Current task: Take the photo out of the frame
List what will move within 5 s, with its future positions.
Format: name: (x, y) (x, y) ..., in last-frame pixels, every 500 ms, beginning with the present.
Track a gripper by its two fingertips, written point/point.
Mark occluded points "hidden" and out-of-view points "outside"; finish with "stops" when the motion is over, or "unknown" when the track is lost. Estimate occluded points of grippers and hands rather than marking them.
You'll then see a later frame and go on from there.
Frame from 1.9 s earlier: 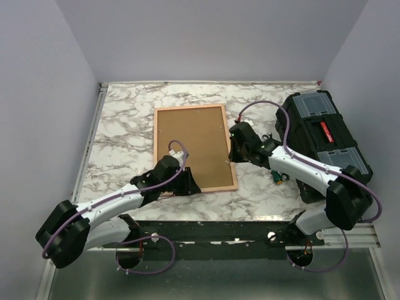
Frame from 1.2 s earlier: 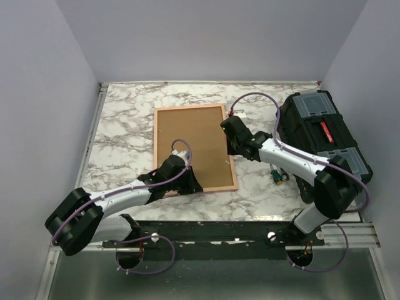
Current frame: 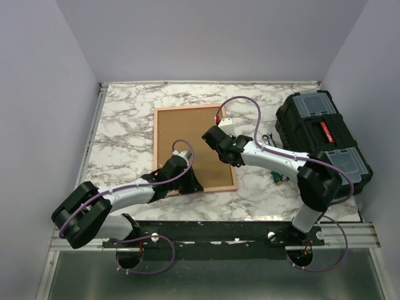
robot's right gripper: (227, 153)/(231, 152) (229, 159)/(232, 158) (228, 154)/(231, 153) (226, 153)/(230, 152) (226, 154)/(229, 153) (226, 155)/(229, 154) (228, 149)/(231, 149) (224, 117)/(227, 117) stops

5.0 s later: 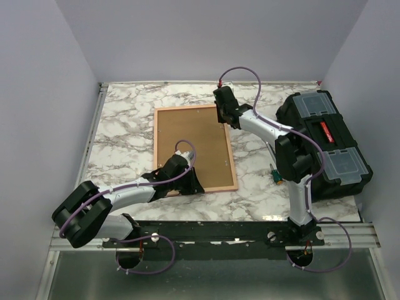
wooden picture frame: (193, 149) (193, 149) (193, 149) (193, 149) (193, 149) (193, 149) (193, 149) (193, 149) (203, 146) (214, 141) (214, 141)
thin screwdriver: hidden hidden hidden (223, 127) (225, 126) (226, 139) (237, 155) (239, 154) (241, 155) (249, 150) (249, 150)
robot's left gripper: (203, 191)/(204, 191) (203, 191)/(204, 191) (203, 191)/(204, 191) (204, 191)/(205, 190) (204, 190)/(205, 190) (193, 182)/(208, 182) (157, 171)/(171, 162) (151, 182)/(165, 172) (175, 191)/(187, 184) (195, 167)/(210, 160) (163, 134)/(178, 122)
robot's right gripper: (223, 117)/(226, 116) (223, 118)/(226, 117) (224, 120)/(228, 120) (224, 124)/(227, 123) (226, 125)/(229, 124) (225, 136)/(228, 136) (234, 153)/(237, 152) (236, 151)/(240, 150) (236, 153)/(239, 153) (247, 147)/(250, 147) (247, 147)/(250, 147)

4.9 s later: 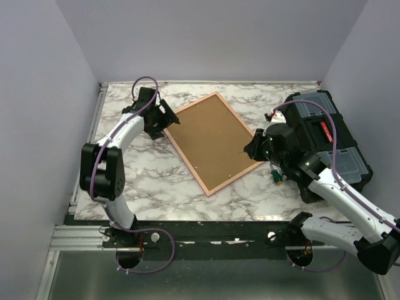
wooden picture frame: (214, 141) (214, 141) (214, 141) (214, 141) (214, 141) (213, 142) (206, 151) (200, 164) (199, 169) (199, 169) (186, 159)
thin screwdriver: (249, 150) (249, 150) hidden hidden hidden (229, 103) (218, 107) hidden hidden hidden hidden
robot's left gripper: (164, 134)/(178, 123) (161, 135)/(172, 126) (159, 150)/(172, 140) (165, 151)/(178, 144) (164, 165)/(177, 160) (162, 169)/(176, 165) (162, 170)/(176, 165) (165, 169)/(178, 164) (171, 156)/(186, 152) (175, 117)/(191, 115) (164, 121)/(182, 119)
robot's right gripper: (247, 147)/(250, 147) (247, 147)/(250, 147) (248, 151)/(251, 151) (246, 115)/(249, 115) (234, 98)/(237, 99) (229, 100)/(232, 101) (215, 106)/(217, 106) (210, 113)/(213, 113) (264, 150)/(267, 150) (259, 163)/(262, 164) (244, 145)/(248, 146)

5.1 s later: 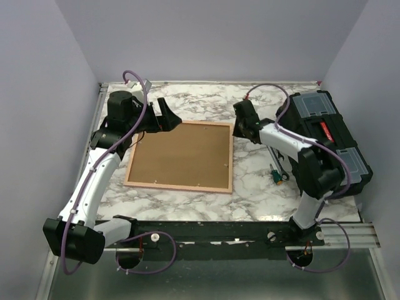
robot's right gripper: (235, 131)/(238, 132) (222, 131)/(226, 130) (225, 140)/(229, 140) (223, 143)/(226, 142) (224, 145)/(227, 145) (224, 148)/(228, 148) (224, 153)/(228, 152) (224, 147)/(227, 146) stops

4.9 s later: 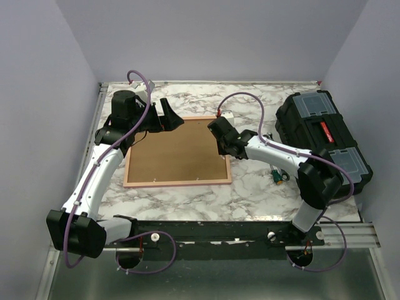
wooden picture frame: (179, 151) (179, 151) (179, 151) (180, 151) (186, 148) (189, 141) (189, 141) (189, 141) (182, 136) stops
thin screwdriver: hidden hidden hidden hidden (238, 150) (242, 137) (252, 150) (253, 150) (241, 127) (239, 127) (217, 142)
robot's left gripper: (165, 121)/(183, 120) (165, 121)/(183, 120) (165, 121)/(183, 121) (166, 122)/(183, 121) (166, 122)/(184, 121) (168, 123)/(185, 122) (170, 124)/(186, 122) (171, 124)/(187, 123) (174, 127)/(190, 125) (189, 149)/(204, 146) (182, 143)/(199, 142)
robot's right gripper: (222, 149)/(225, 148) (224, 151)/(227, 151) (223, 159)/(226, 158) (231, 165)/(234, 165) (240, 140)/(244, 139) (240, 123)/(244, 123) (258, 147)/(261, 148) (250, 140)/(253, 141) (240, 115)/(243, 116) (239, 120)/(243, 121) (220, 132)/(223, 132)

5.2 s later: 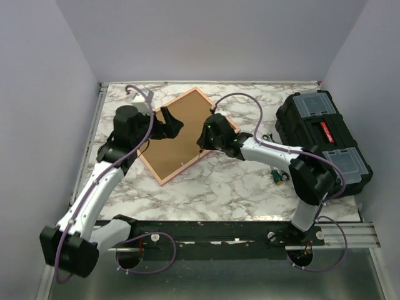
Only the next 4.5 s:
wooden picture frame: (180, 134) (180, 134) (180, 134) (183, 138) (191, 146) (199, 154) (202, 157) (200, 157) (195, 156) (193, 156)
thin screwdriver: (201, 149) (178, 152) (170, 159) (181, 162) (209, 159) (238, 156) (249, 144) (249, 133) hidden hidden
robot's left gripper: (163, 123)/(182, 123) (134, 119)/(157, 115) (135, 120)/(157, 116) (136, 120)/(159, 116) (138, 121)/(160, 117) (140, 121)/(162, 118) stops
robot's right gripper: (199, 142)/(202, 142) (170, 147)/(173, 147) (165, 155)/(168, 155) (171, 164)/(173, 163) (199, 177)/(202, 177) (234, 169)/(238, 169) (258, 134)/(262, 135) (247, 120)/(250, 120) (237, 112)/(240, 113) (228, 107)/(232, 108)

